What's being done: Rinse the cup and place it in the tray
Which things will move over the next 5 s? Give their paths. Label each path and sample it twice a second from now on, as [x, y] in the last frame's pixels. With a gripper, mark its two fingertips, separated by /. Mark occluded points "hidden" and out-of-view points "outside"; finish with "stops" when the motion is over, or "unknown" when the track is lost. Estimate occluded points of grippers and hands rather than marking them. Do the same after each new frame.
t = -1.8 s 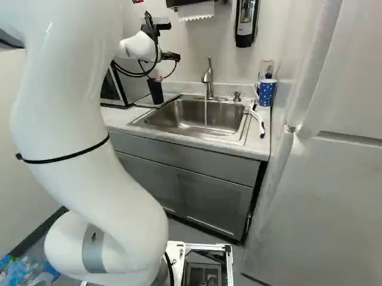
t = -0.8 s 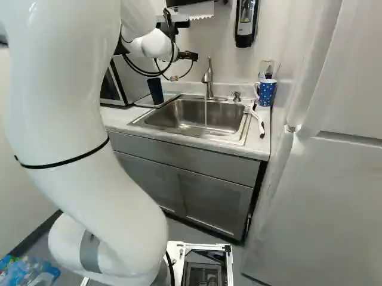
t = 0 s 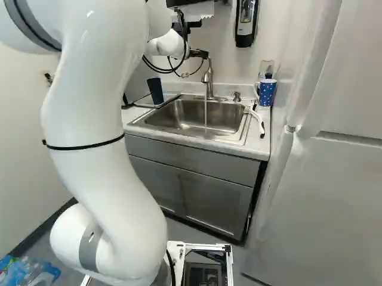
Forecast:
black robot gripper: [187, 54]/[208, 55] [189, 53]/[210, 54] [191, 52]/[211, 52] [190, 53]/[211, 54] [189, 54]/[210, 55] [188, 55]/[209, 56] [186, 56]/[208, 57] [186, 55]/[208, 56] [183, 54]/[206, 56] [177, 56]/[202, 58] [172, 65]/[199, 65]

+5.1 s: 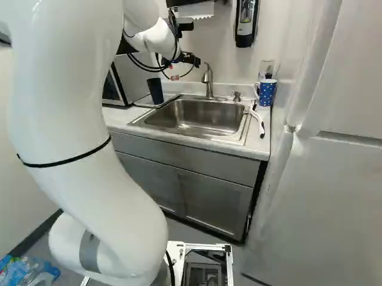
black robot gripper: [171, 67]/[199, 66] [169, 74]/[197, 75] [167, 81]/[195, 83] [170, 89]/[199, 92] [177, 94]/[206, 97] stops

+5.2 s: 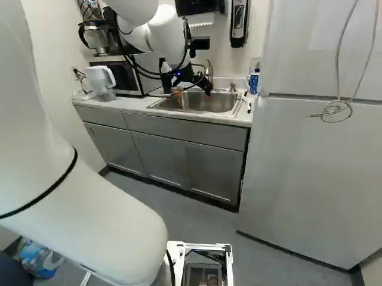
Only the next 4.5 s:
black robot gripper: [178, 95]/[208, 97] [178, 95]/[208, 97] [178, 95]/[208, 97] [178, 98]/[207, 100] [177, 103]/[206, 105] [175, 108]/[204, 110] [173, 116]/[201, 118] [170, 122]/[197, 124] [167, 127]/[194, 129] [164, 132]/[191, 134]

